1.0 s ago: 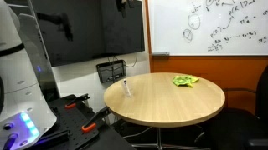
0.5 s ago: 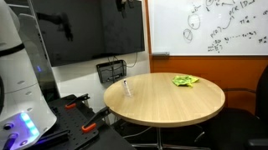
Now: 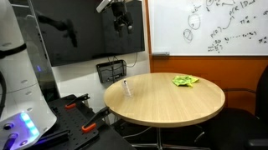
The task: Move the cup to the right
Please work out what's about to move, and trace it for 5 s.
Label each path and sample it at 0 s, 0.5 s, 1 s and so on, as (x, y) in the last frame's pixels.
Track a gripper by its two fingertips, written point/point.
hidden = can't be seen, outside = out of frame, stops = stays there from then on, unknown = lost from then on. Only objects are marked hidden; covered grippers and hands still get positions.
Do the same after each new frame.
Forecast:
clear plastic cup: (128, 89) (128, 89) (128, 89) (128, 89) (128, 89) (128, 89) (131, 88) (139, 86) (145, 88) (146, 92) (147, 94)
white marker with black cap: (127, 88) (127, 88) (127, 88) (127, 88) (127, 88) (127, 88) (131, 87) (139, 85) (145, 87) (146, 91) (148, 93)
gripper: (131, 34)/(122, 37) (133, 51)/(123, 52) (132, 52)/(123, 53) (133, 74)/(124, 72) (137, 82)/(127, 79) (138, 87)/(131, 84) (136, 87)/(134, 86) (143, 82)/(142, 82) (150, 87)/(150, 87) (150, 90)/(150, 90) (155, 92)/(154, 92)

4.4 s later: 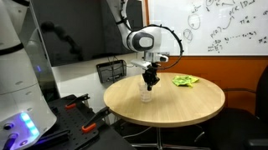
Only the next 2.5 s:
clear plastic cup: (145, 92) (147, 94) (149, 95) stops
white marker with black cap: (146, 91) (148, 92) (149, 94) stops
gripper: (150, 90)/(149, 90) (155, 92)/(154, 91) (154, 94)/(154, 93) (155, 96)/(153, 94) (158, 88)/(150, 84) (148, 70)/(140, 70)

